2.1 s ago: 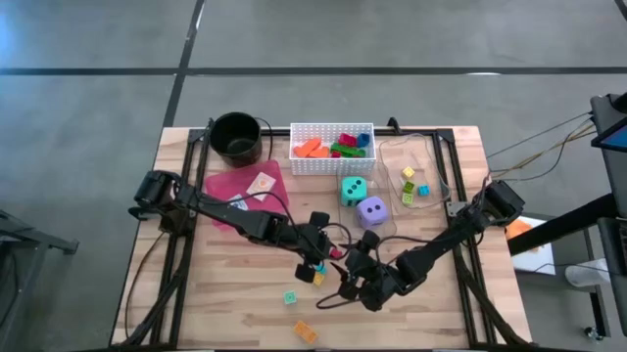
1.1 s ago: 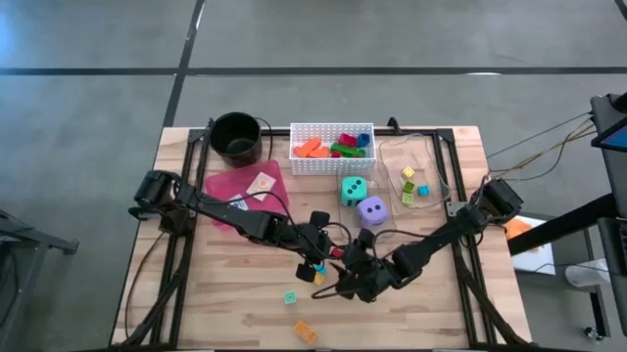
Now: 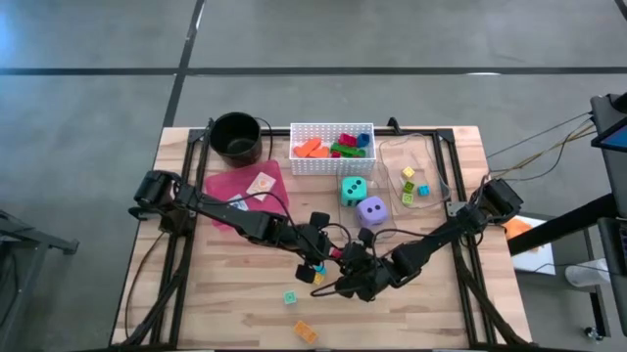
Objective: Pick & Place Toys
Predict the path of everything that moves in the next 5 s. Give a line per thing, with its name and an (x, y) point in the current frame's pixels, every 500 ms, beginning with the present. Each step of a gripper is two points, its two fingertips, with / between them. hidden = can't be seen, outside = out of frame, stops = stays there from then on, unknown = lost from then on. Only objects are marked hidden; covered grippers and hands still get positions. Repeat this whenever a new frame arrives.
red toy brick: (336, 253) (336, 253) (336, 254) (372, 213) hidden hidden hidden (422, 178) stops
robot's left gripper: (337, 247)/(335, 256) (337, 247)/(334, 257) (336, 242)/(331, 260) (319, 238)/(314, 256) (316, 238)/(311, 256) (317, 238)/(312, 256) (317, 238)/(312, 256) (307, 250)/(302, 267) (302, 266)/(297, 283) (297, 278)/(293, 296) (294, 277)/(290, 295)
robot's right gripper: (331, 257)/(334, 251) (331, 257)/(334, 252) (331, 257)/(334, 251) (353, 230)/(356, 224) (408, 179)/(414, 175) (417, 175)/(429, 171) (405, 173)/(417, 167) (373, 190)/(382, 181) (347, 245)/(352, 232) (317, 275)/(321, 260) (315, 280)/(320, 266)

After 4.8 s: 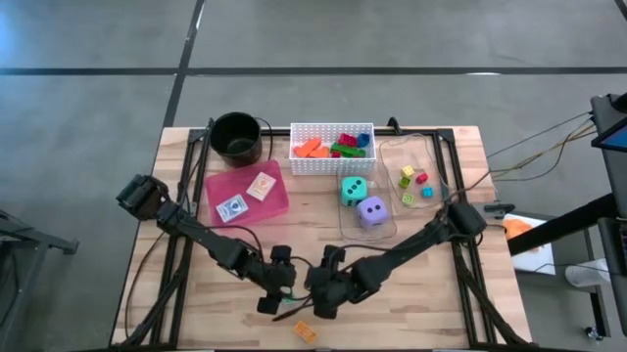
robot's right gripper: (312, 285)/(316, 270) (318, 275)/(325, 262) (320, 272)/(326, 259) (322, 270)/(326, 262) stops

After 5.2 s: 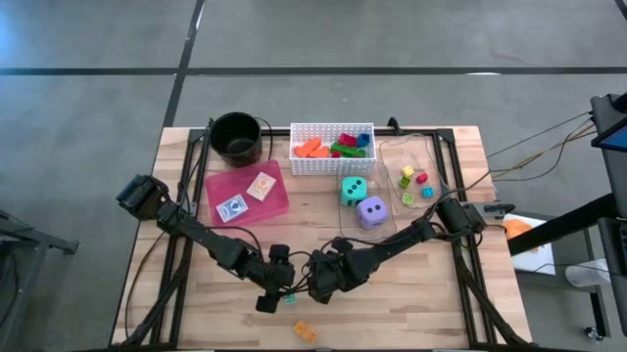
robot's right gripper: (318, 269)/(322, 262) (318, 269)/(321, 263) (324, 263)/(327, 256) (370, 212)/(374, 206) (413, 179)/(419, 175) (421, 189)/(428, 186) (416, 194)/(425, 190) (406, 188)/(416, 183) (385, 185)/(393, 177) (360, 251)/(362, 239) (340, 284)/(339, 271)

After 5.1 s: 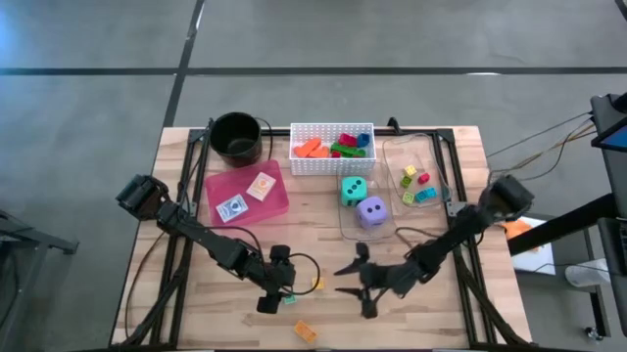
robot's right gripper: (334, 289)/(334, 275) (319, 290)/(319, 278) (310, 293)/(310, 281) (315, 287)/(315, 275) (317, 285)/(318, 273) (315, 285)/(315, 273) (311, 285)/(311, 273) (311, 288)/(312, 277) (310, 287)/(311, 277) (315, 286)/(315, 276) (354, 256)/(355, 246)

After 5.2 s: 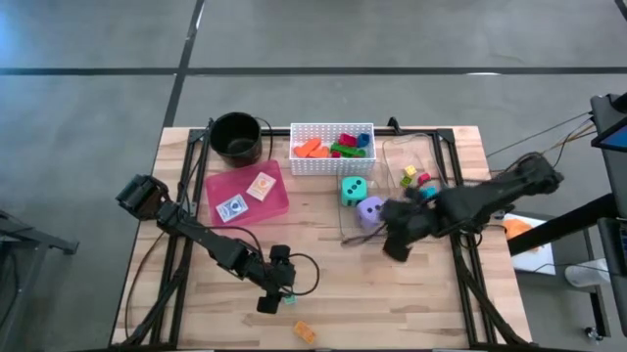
mint green toy brick: (289, 297) (289, 297) (289, 297) (289, 297) (289, 297) (289, 297) (289, 297) (289, 295) (291, 291) (295, 288) (297, 286)
robot's left gripper: (294, 277)/(290, 295) (294, 277)/(291, 295) (295, 277)/(291, 295) (295, 277)/(290, 295) (297, 276)/(291, 294) (294, 283)/(288, 301) (294, 289)/(291, 307) (292, 285)/(291, 303) (291, 289)/(291, 301) (295, 286)/(295, 299) (304, 277)/(304, 290)
robot's right gripper: (384, 232)/(388, 221) (417, 189)/(425, 184) (418, 184)/(428, 180) (416, 186)/(426, 182) (408, 180)/(419, 176) (377, 178)/(385, 171) (351, 248)/(354, 235) (332, 261)/(335, 246) (315, 273)/(317, 259) (309, 285)/(309, 271) (313, 290)/(313, 276)

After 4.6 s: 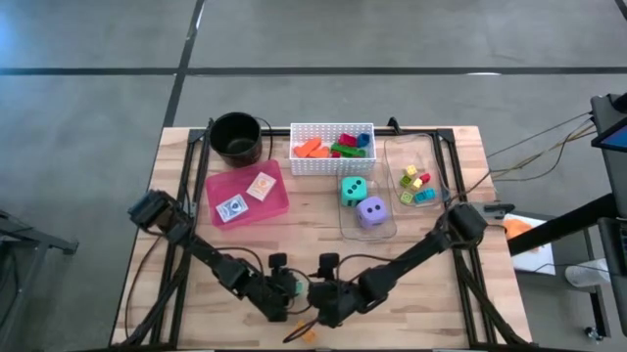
mint green toy brick: (296, 287) (297, 286) (298, 284) (300, 284) (302, 283) (305, 282) stops
robot's left gripper: (297, 283)/(297, 296) (303, 278)/(303, 291) (300, 278)/(301, 290) (301, 279)/(301, 289) (303, 279)/(304, 289) (307, 279)/(307, 289) (309, 279)/(309, 290) (309, 277)/(309, 289) (309, 278)/(309, 289) (308, 278)/(308, 288) (309, 277)/(308, 294)
robot's right gripper: (308, 288)/(309, 275) (318, 288)/(319, 275) (338, 286)/(340, 271) (329, 285)/(331, 272) (313, 293)/(314, 280) (307, 288)/(310, 275) stops

